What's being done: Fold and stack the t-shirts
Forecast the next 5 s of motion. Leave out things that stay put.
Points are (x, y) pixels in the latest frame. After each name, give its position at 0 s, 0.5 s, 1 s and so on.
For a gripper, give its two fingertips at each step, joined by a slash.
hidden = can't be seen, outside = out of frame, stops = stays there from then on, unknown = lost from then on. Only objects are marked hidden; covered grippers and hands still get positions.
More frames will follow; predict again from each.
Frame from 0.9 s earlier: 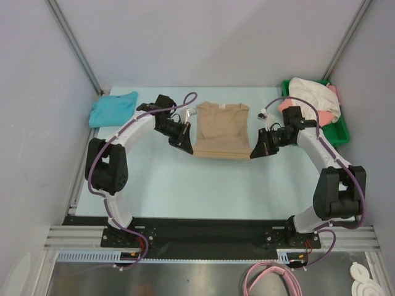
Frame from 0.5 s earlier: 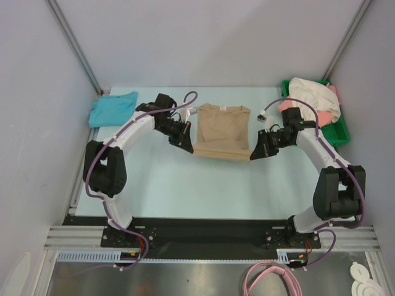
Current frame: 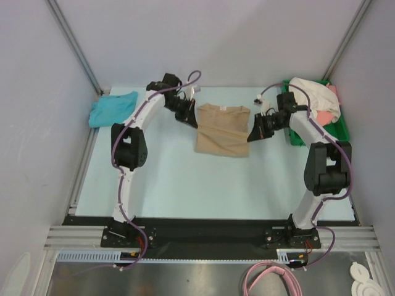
tan t-shirt: (223, 131) (223, 124) (223, 123) (223, 123) (223, 123) (224, 124) (224, 125) (212, 125) (177, 124) (154, 117) (143, 114)
robot's left gripper: (197, 127)/(197, 127) (191, 94)/(197, 96) (187, 108)/(195, 108) (192, 121)/(197, 116) (201, 122)/(206, 118) (202, 123)/(205, 119) (204, 125)/(204, 124) (199, 126)/(199, 126) (157, 123)/(157, 123) (134, 106)/(134, 106) (122, 101)/(122, 101)
robot's right gripper: (249, 140)/(249, 140) (246, 116)/(246, 116) (247, 105)/(253, 104) (233, 116)/(238, 116) (231, 115)/(237, 115) (231, 109)/(236, 109) (236, 113)/(242, 113) (256, 121)/(263, 117) (259, 138)/(267, 133) stops

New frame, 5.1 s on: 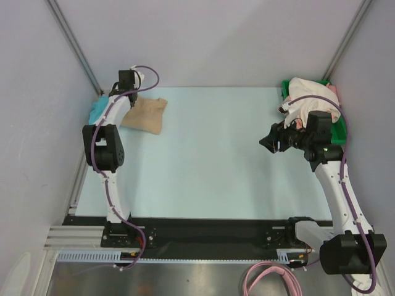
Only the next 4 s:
tan t-shirt: (141, 114) (125, 111) (118, 109) (114, 107) (109, 106) (111, 109) stops
robot's left gripper: (120, 101)/(120, 101) (108, 92)/(108, 92) (101, 87)/(101, 87) (94, 87)/(94, 87) (91, 94)/(92, 95) (100, 98)/(114, 106) (109, 96)/(135, 98) (129, 146)/(150, 149) (129, 144)/(150, 146)
robot's right gripper: (260, 141)/(268, 136) (262, 141)/(271, 136) (262, 141)/(271, 136) (263, 141)/(271, 135) (263, 140)/(272, 135) (264, 141)/(273, 136) (267, 134)/(287, 132) (280, 142)/(300, 144) (273, 147)/(293, 148)

